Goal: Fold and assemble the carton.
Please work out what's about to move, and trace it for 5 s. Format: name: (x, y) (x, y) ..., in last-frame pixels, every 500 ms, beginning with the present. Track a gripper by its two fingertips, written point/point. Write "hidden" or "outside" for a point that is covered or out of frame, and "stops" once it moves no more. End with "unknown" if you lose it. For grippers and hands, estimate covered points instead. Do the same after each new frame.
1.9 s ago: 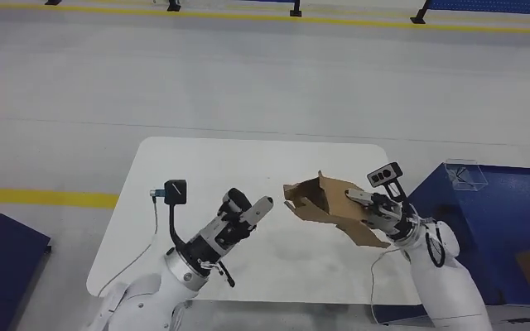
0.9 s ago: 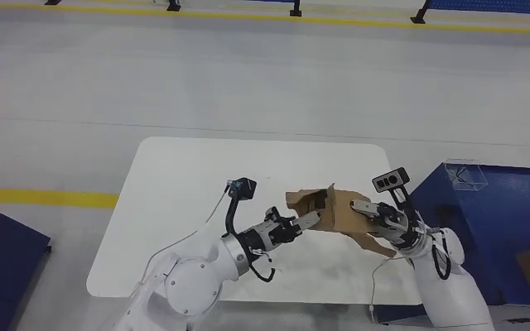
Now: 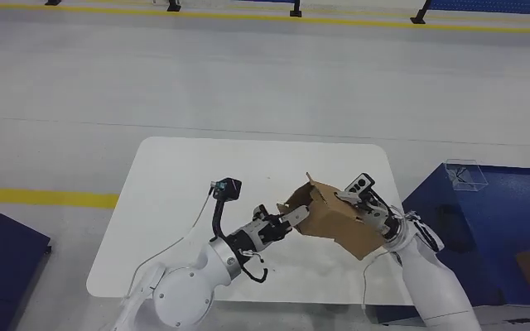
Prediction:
brown cardboard carton: (333, 216) (339, 211) (339, 210) (335, 210) (334, 214) (332, 215) (327, 209) (317, 219) (314, 223) (322, 229) (330, 235)
robot's left gripper: (273, 211)/(310, 209) (261, 208)/(295, 200) (275, 221)/(315, 216) (277, 218)/(316, 210) (257, 215)/(292, 204) (264, 218)/(301, 207) (259, 219)/(296, 204) (255, 214)/(294, 202) (265, 218)/(306, 208) (219, 205)/(253, 191) (260, 220)/(303, 231)
robot's right gripper: (334, 192)/(333, 193) (341, 201)/(340, 201) (342, 200)/(342, 200) (343, 191)/(343, 191) (342, 188)/(341, 188) (333, 197)/(332, 197) (331, 188)/(331, 188) (320, 204)/(320, 204) (314, 207)/(314, 207) (324, 203)/(324, 204) (325, 210)/(325, 211)

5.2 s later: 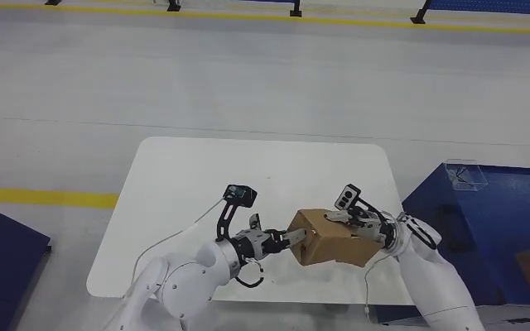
brown cardboard carton: (333, 237) (335, 236) (338, 218) (325, 199) (308, 207) (291, 214) (274, 222) stops
robot's left gripper: (264, 222)/(308, 233) (277, 223)/(323, 235) (235, 216)/(266, 212) (235, 216)/(266, 212) (235, 216)/(266, 212) (235, 216)/(266, 212) (235, 216)/(266, 212) (235, 216)/(266, 212) (224, 231)/(270, 232) (228, 226)/(273, 229) (230, 227)/(275, 229)
robot's right gripper: (324, 216)/(323, 216) (325, 212)/(325, 213) (330, 194)/(330, 195) (313, 183)/(312, 183) (312, 233)/(311, 233) (313, 226)/(292, 235) (328, 161)/(306, 207) (317, 164)/(297, 201) (314, 172)/(321, 192) (291, 215)/(325, 201) (282, 224)/(317, 206)

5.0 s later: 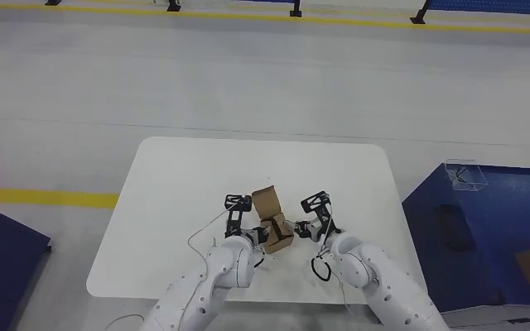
brown cardboard carton: (273, 223) (273, 223) (273, 223) (275, 223) (281, 226) (283, 233) (283, 238) stops
robot's left gripper: (230, 227)/(275, 229) (233, 205)/(274, 206) (240, 202)/(279, 202) (262, 202)/(275, 202) (277, 208)/(278, 208) (272, 216)/(273, 216) (265, 222)/(292, 228) (275, 229)/(317, 250) (279, 231)/(321, 255) stops
robot's right gripper: (282, 224)/(317, 206) (283, 213)/(318, 201) (304, 202)/(335, 200) (307, 203)/(337, 201) (311, 199)/(342, 197) (317, 229)/(353, 212) (302, 239)/(337, 220) (298, 241)/(332, 221) (299, 235)/(334, 218) (301, 239)/(334, 219) (296, 242)/(329, 221)

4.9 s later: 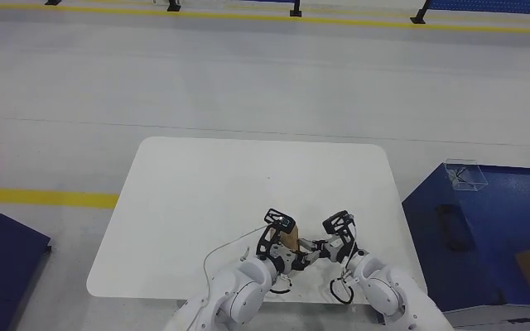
robot's right gripper: (297, 242)/(330, 221) (295, 243)/(329, 222) (295, 242)/(328, 222) (295, 242)/(328, 222) (292, 244)/(324, 223) (288, 241)/(321, 222) (290, 234)/(324, 218) (289, 236)/(323, 218) (287, 238)/(320, 220) (286, 240)/(317, 222) (284, 233)/(317, 218)

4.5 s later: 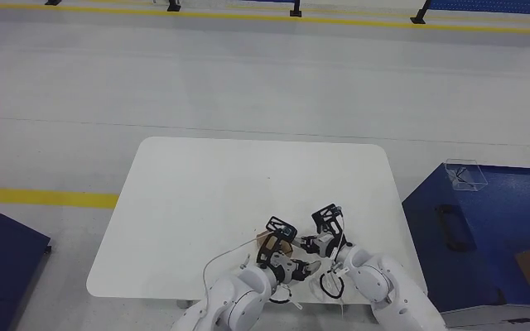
robot's left gripper: (281, 242)/(324, 267) (280, 241)/(323, 266) (281, 241)/(324, 265) (278, 243)/(321, 268) (274, 237)/(318, 261) (272, 240)/(315, 263) (274, 239)/(318, 263) (251, 233)/(284, 271) (245, 229)/(276, 266) (258, 233)/(282, 265) (265, 237)/(282, 257)
robot's right gripper: (286, 240)/(317, 222) (284, 233)/(317, 218) (283, 228)/(316, 215) (282, 238)/(315, 222) (278, 227)/(311, 214) (273, 225)/(308, 212) (278, 218)/(311, 209) (283, 227)/(316, 215) (275, 233)/(308, 219) (275, 231)/(309, 217) (284, 217)/(319, 208)

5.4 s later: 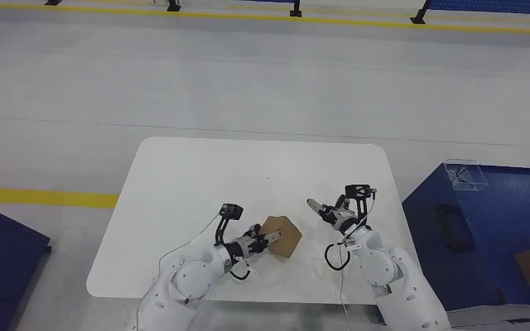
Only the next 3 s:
brown cardboard carton: (280, 237) (270, 231) stops
robot's left gripper: (265, 231)/(280, 233) (236, 220)/(267, 218) (257, 206)/(281, 218) (274, 220)/(274, 221) stops

